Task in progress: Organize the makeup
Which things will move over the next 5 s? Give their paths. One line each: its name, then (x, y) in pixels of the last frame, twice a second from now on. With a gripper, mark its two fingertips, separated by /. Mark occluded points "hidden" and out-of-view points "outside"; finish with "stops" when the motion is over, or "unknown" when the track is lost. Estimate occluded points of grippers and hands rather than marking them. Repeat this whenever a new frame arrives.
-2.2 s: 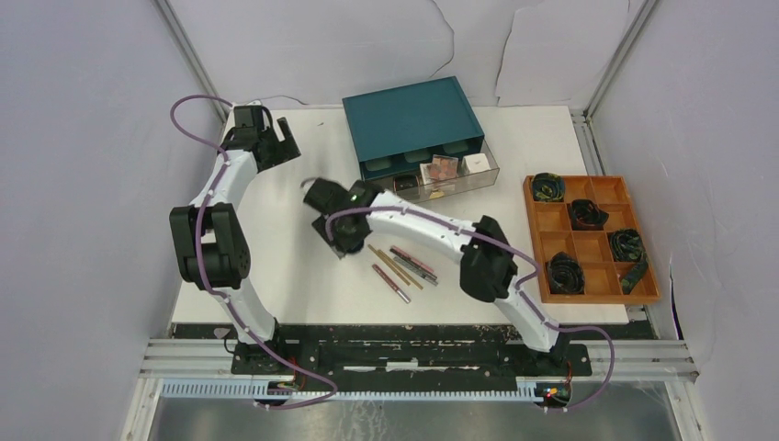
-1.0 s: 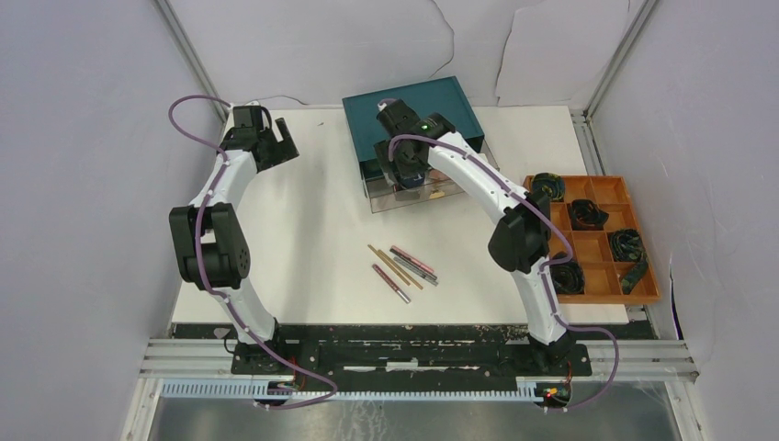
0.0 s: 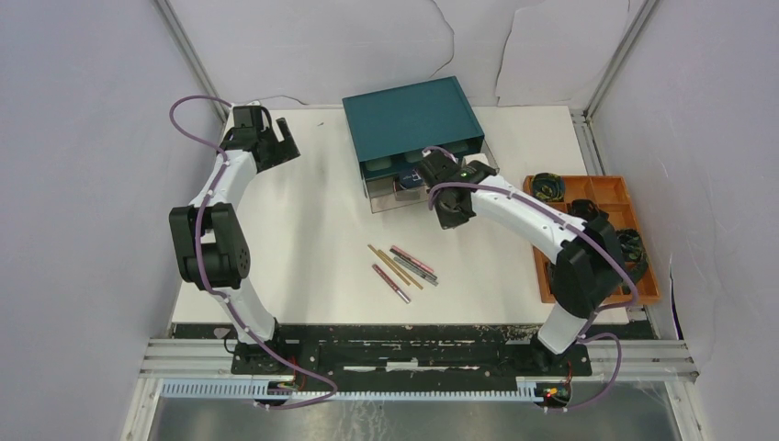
clear upper drawer with compartments: (428, 173) (427, 169) (424, 161) (421, 153) (419, 146) stops
clear lower drawer with gold handle: hidden hidden hidden hidden (419, 164) (419, 164) (419, 164) (419, 164) (420, 170) (424, 184) (427, 194)
robot's right gripper: (453, 225)/(453, 225) (439, 205)/(439, 205) (433, 177)/(433, 177) (431, 166)/(431, 166) (442, 179)/(451, 179) (426, 207)/(442, 216) (419, 176)/(428, 191) (421, 173)/(426, 184) (423, 177)/(425, 183) (432, 204)/(435, 209) (427, 208)/(446, 221)

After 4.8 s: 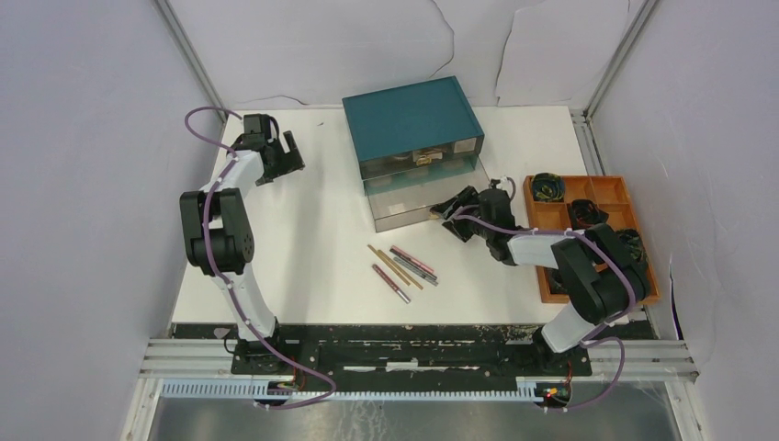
robot's right gripper: (432, 209)/(443, 223) (415, 211)/(434, 207) (419, 259)/(431, 248) (418, 264)/(428, 254) (416, 262)/(425, 253) (414, 260)/(421, 254) (417, 259)/(420, 256) (424, 256)/(424, 256) (422, 258)/(429, 251) (421, 261)/(429, 254) (425, 256)/(425, 256)

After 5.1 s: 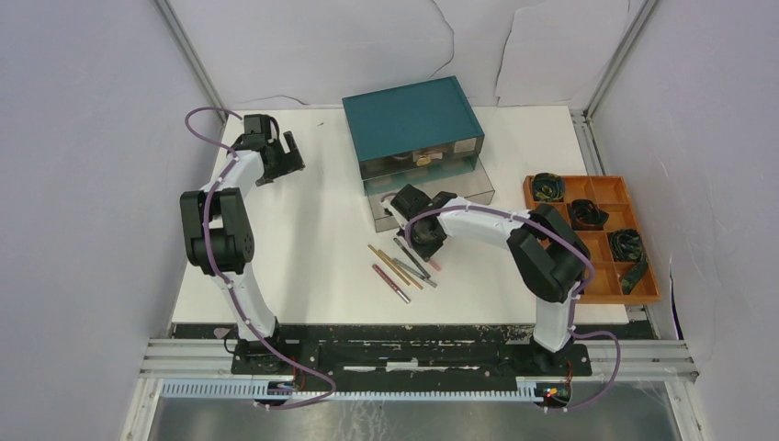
pink makeup pencil: (422, 251) (420, 220) (416, 186) (412, 200) hidden hidden hidden hidden (416, 208) (416, 208) hidden
black makeup pencil: (411, 257) (411, 257) (411, 257) (411, 257) (411, 257) (412, 257) (414, 256) (424, 240) (417, 186) (425, 192) hidden
robot's right gripper: (426, 257)/(426, 257) (408, 196)/(408, 196) (420, 188)/(420, 188) (411, 192)/(432, 176) (406, 261)/(421, 250) (403, 255)/(414, 247) (408, 249)/(409, 249) (416, 233)/(417, 233) (408, 180)/(409, 179) (416, 183)/(431, 169) (414, 258)/(428, 246)

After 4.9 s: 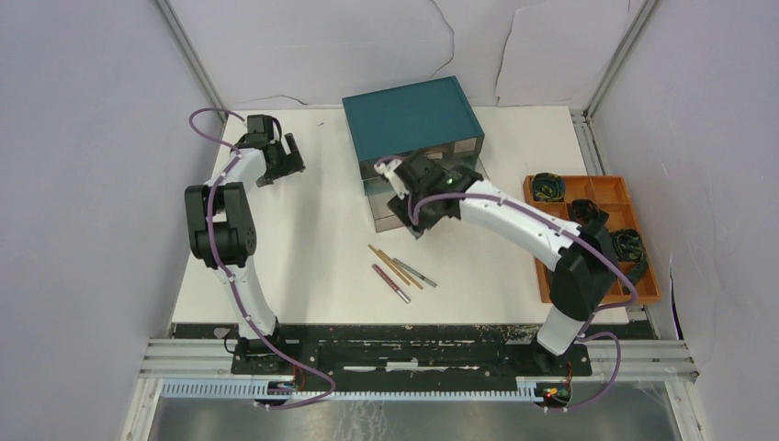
silver makeup pencil: (415, 273) (415, 273) (416, 269) (419, 262) (407, 207) (416, 195) hidden hidden (419, 208) (419, 208) hidden
robot's right gripper: (413, 231)/(428, 217) (417, 269)/(430, 258) (417, 274)/(428, 265) (422, 269)/(422, 269) (405, 216)/(405, 216) (417, 187)/(429, 178) (410, 203)/(425, 191) (402, 273)/(413, 262) (406, 278)/(416, 268) (404, 275)/(413, 267) (403, 270)/(411, 262)

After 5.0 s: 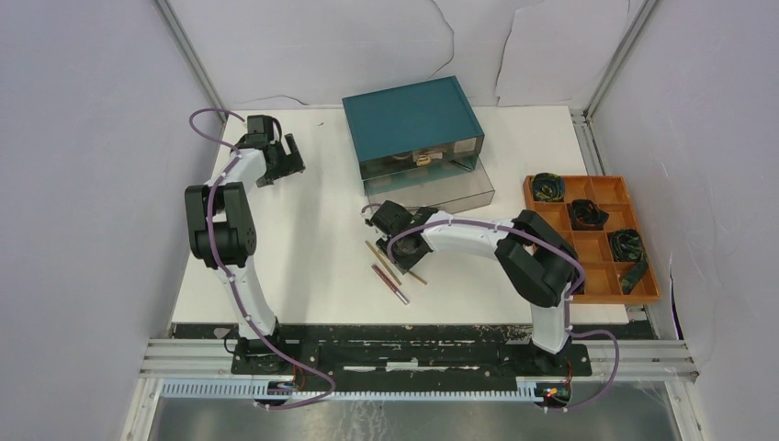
gold makeup pencil: (404, 266) (408, 260) (409, 235) (413, 208) (417, 183) (420, 183) (420, 183) (420, 183) hidden hidden (420, 183)
gold makeup pencil: (383, 262) (383, 262) (383, 262) (383, 262) (383, 262) (383, 262) (383, 262) (386, 260) (391, 239) (400, 205) (413, 186)
robot's right gripper: (403, 268)/(411, 261) (410, 261)/(410, 261) (409, 234)/(409, 234) (416, 183)/(418, 182) (417, 186)/(429, 177) (384, 260)/(394, 251) (382, 264)/(390, 257) (386, 263)/(389, 260) (395, 256)/(395, 256) (409, 186)/(409, 186) (414, 187)/(430, 173)

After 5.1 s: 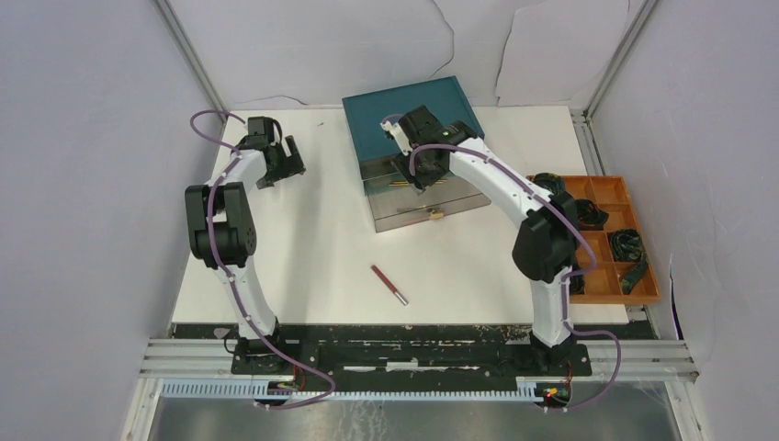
clear lower drawer with gold handle: (427, 194) (427, 194) (427, 194) (427, 194) (427, 194) (427, 194) (427, 194) (427, 192) (426, 188) (422, 175) (418, 164)
pink makeup pencil: (416, 208) hidden (416, 208) (416, 208) (416, 208) (416, 208) (416, 208) (416, 207) (415, 204) (412, 188) hidden
black makeup pencil: (421, 208) hidden (421, 208) (421, 208) (421, 208) (421, 208) (421, 208) (420, 206) (419, 203) (414, 187) hidden
silver makeup pencil: (419, 208) hidden (419, 208) (419, 208) (419, 208) (419, 208) (419, 208) (418, 207) (416, 204) (413, 188) hidden
red lip gloss with silver cap: (389, 285) (389, 285) (389, 285) (394, 283) (403, 212) (416, 190) (415, 194) (416, 194) (415, 195) (413, 179) hidden
robot's right gripper: (417, 191)/(433, 178) (381, 267)/(394, 252) (380, 284)/(390, 272) (390, 279)/(390, 279) (390, 211)/(390, 211) (411, 188)/(416, 184) (430, 188)/(437, 184) (460, 240)/(460, 240) (448, 210)/(448, 210) (438, 191)/(438, 191) (434, 171)/(434, 171)

